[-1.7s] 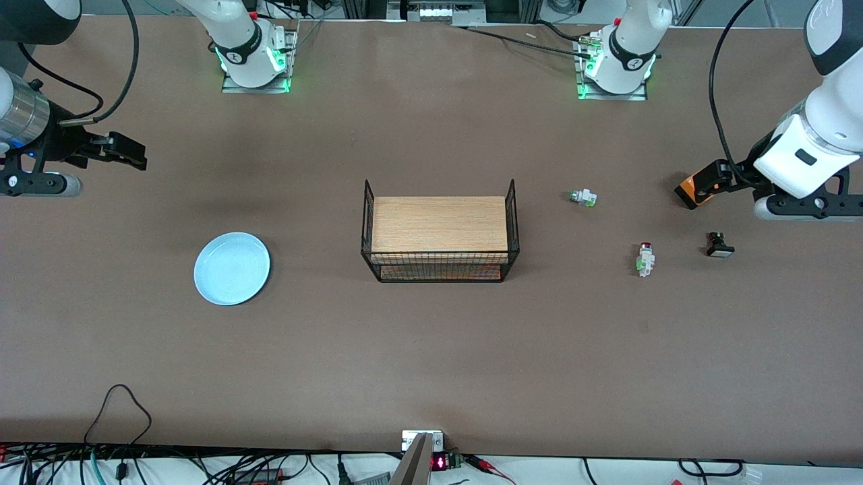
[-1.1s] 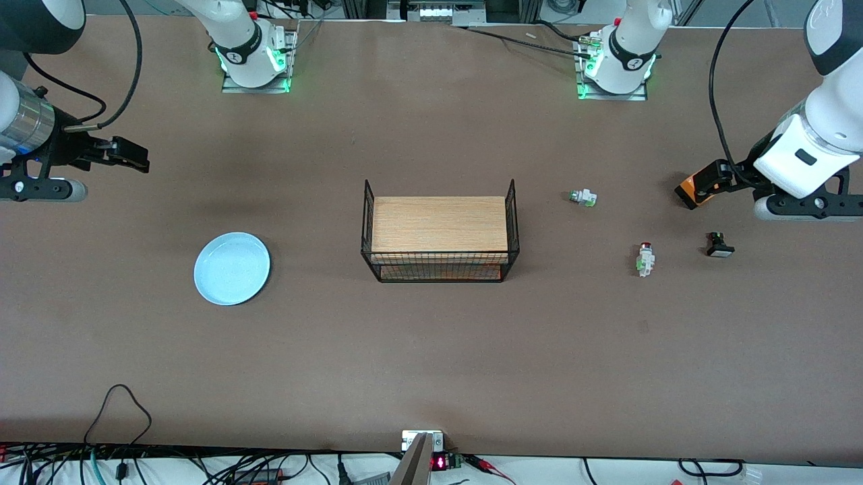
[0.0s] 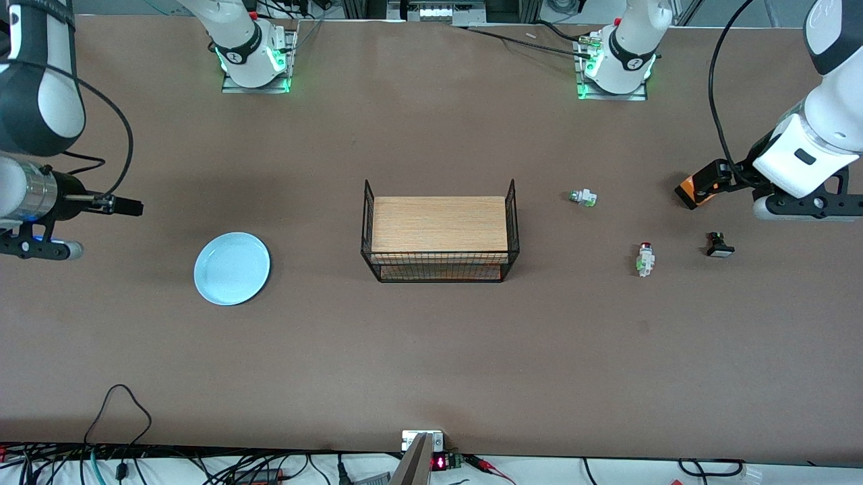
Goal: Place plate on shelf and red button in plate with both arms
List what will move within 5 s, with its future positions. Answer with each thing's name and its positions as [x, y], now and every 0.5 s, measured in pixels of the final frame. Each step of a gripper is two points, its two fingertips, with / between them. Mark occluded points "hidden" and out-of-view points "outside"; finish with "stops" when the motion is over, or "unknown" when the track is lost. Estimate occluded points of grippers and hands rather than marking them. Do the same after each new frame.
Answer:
light blue plate: [232, 268] [232, 268] [232, 268] [232, 268] [232, 268] [232, 268] [235, 268] [233, 272] [231, 275] [222, 262] [207, 239]
robot's left gripper: [697, 198]/[751, 198] [689, 196]/[743, 198] [683, 191]/[737, 194] [680, 188]/[734, 192] [670, 186]/[725, 190] [671, 186]/[726, 190] stops
robot's right gripper: [90, 204]/[139, 211] [104, 236]/[150, 243] [145, 256]/[183, 263] [176, 273]/[212, 277] [186, 278]/[215, 279] [192, 280]/[212, 280] [193, 278]/[203, 279] [197, 276]/[198, 276] [196, 274]/[197, 274] [179, 262]/[181, 262] [153, 236]/[154, 236]

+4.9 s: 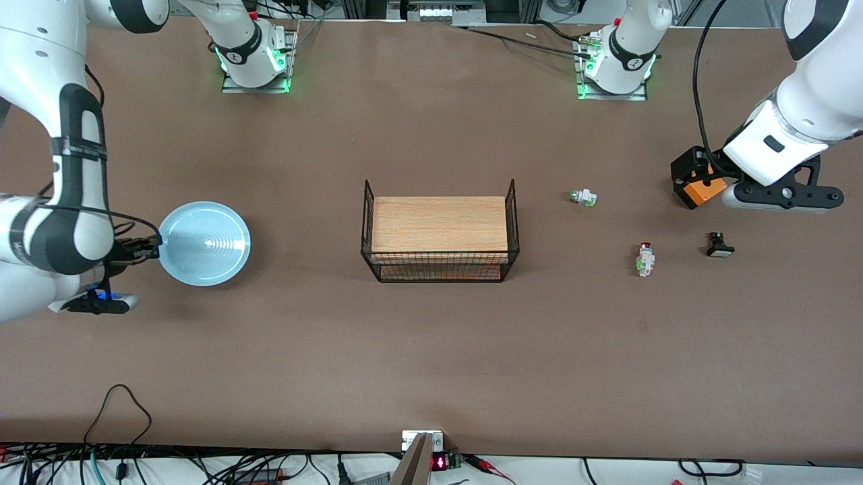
light blue plate: [204, 244] [225, 219] [251, 195] [308, 180] [362, 177] [412, 183] [433, 196] [445, 205] [450, 214] stops
robot's right gripper: [158, 241]/[159, 241] [149, 201]/[150, 201] [205, 175]/[206, 175] [266, 149]/[268, 150] [327, 141]/[328, 142] [390, 144]/[391, 144] [407, 164]/[408, 164] [421, 173]/[422, 174] [425, 184]/[426, 185] [424, 189]/[425, 190] [419, 191]/[423, 195]

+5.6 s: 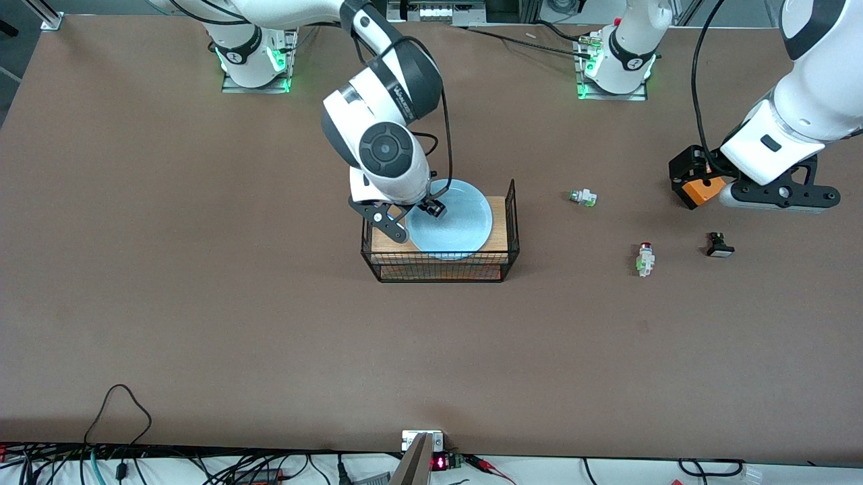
red button with white body: [646, 260] [646, 260] [646, 260] hidden hidden hidden hidden [638, 241] [585, 214] [506, 172] hidden
robot's left gripper: [675, 186]/[729, 190] [676, 186]/[730, 190] [667, 194]/[719, 198] [644, 226]/[686, 228] [632, 249]/[669, 251] [630, 253]/[658, 257] [631, 260]/[652, 263] [636, 255]/[650, 257] [605, 216]/[621, 218] [493, 183]/[511, 185] [447, 213]/[462, 215]
robot's right gripper: [409, 186]/[439, 210] [396, 181]/[431, 211] [327, 183]/[369, 208] [166, 211]/[218, 217] [97, 223]/[156, 216] [63, 214]/[126, 207] [77, 191]/[137, 184] [87, 176]/[142, 168] [110, 149]/[162, 141] [111, 144]/[166, 141] [71, 158]/[130, 148]

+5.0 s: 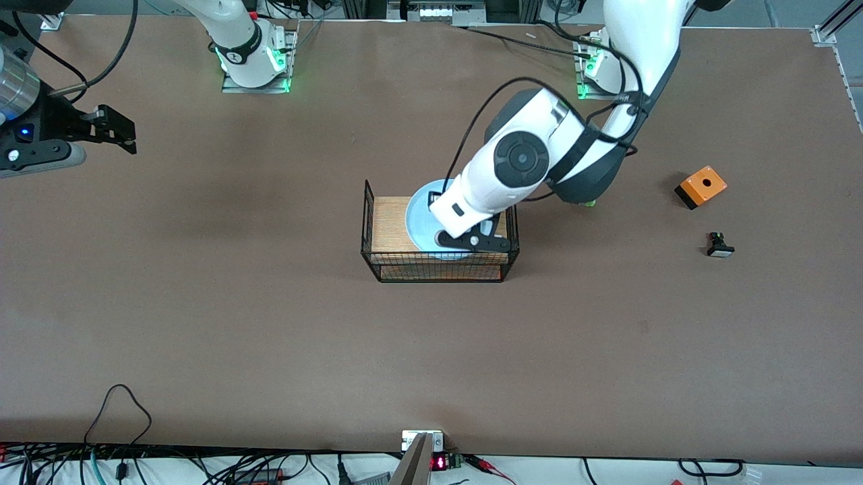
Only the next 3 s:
robot's left gripper: [446, 212]/[462, 214] [435, 222]/[469, 227] [497, 206]/[543, 206] [621, 189]/[675, 194] [672, 187]/[724, 188] [674, 182]/[725, 183] [677, 181]/[729, 184]

